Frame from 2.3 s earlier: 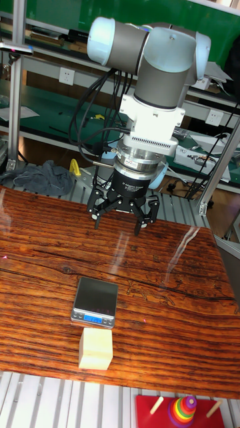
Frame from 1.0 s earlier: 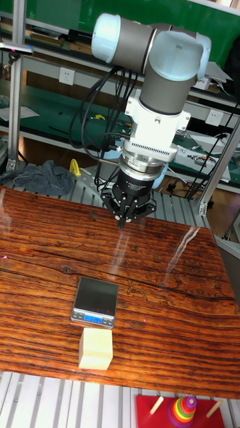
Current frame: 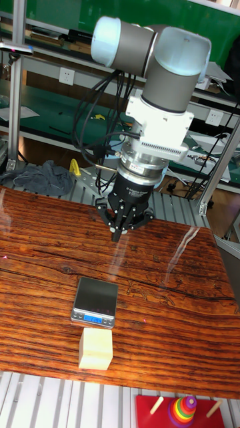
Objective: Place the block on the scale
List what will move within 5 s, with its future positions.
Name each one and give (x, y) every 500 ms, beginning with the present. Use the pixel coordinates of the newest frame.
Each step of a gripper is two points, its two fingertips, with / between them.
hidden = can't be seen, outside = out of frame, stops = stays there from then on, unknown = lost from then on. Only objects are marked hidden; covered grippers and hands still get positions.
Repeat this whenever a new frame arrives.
black robot gripper: (114, 241)/(117, 241) (116, 243)/(119, 244) (119, 246)/(122, 247) (121, 248)/(125, 249) (124, 253)/(127, 254) (124, 260)/(127, 261) (123, 268)/(126, 269) (119, 277)/(122, 278) (115, 285)/(118, 286) (114, 292)/(119, 293) (111, 296)/(124, 298)

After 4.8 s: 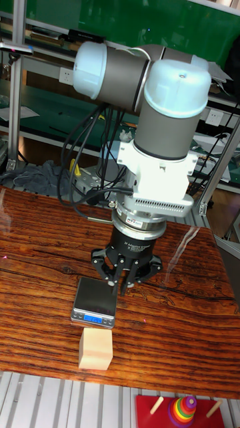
black robot gripper: (114, 294)/(123, 296) (106, 299)/(125, 301) (99, 302)/(126, 305) (96, 300)/(121, 303) (93, 308)/(122, 312) (91, 318)/(124, 323) (89, 328)/(126, 334) (86, 334)/(125, 339) (84, 339)/(124, 342) (81, 343)/(122, 346) (80, 347)/(119, 348)

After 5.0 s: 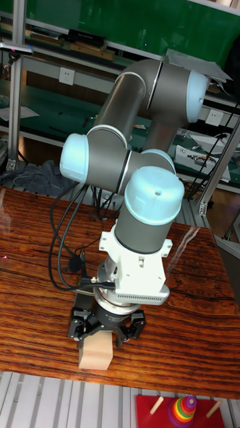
wooden block: (96, 349) (95, 349) (95, 341) (96, 326) (97, 314) (99, 305) (100, 300) (100, 295) (99, 293) stops
black robot gripper: (80, 347)/(119, 348) (79, 351)/(114, 351) (79, 344)/(112, 343) (80, 330)/(113, 330) (81, 317)/(114, 317) (84, 307)/(116, 308) (85, 302)/(116, 303) (86, 296)/(116, 298) (85, 294)/(115, 296) stops

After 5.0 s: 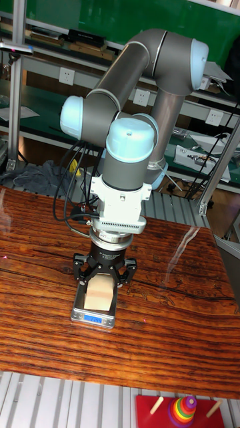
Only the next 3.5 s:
black robot gripper: (85, 293)/(114, 295) (86, 295)/(116, 297) (86, 295)/(118, 296) (85, 295)/(120, 295) (85, 295)/(123, 294) (87, 294)/(116, 294) (90, 294)/(107, 295) (93, 294)/(97, 295)

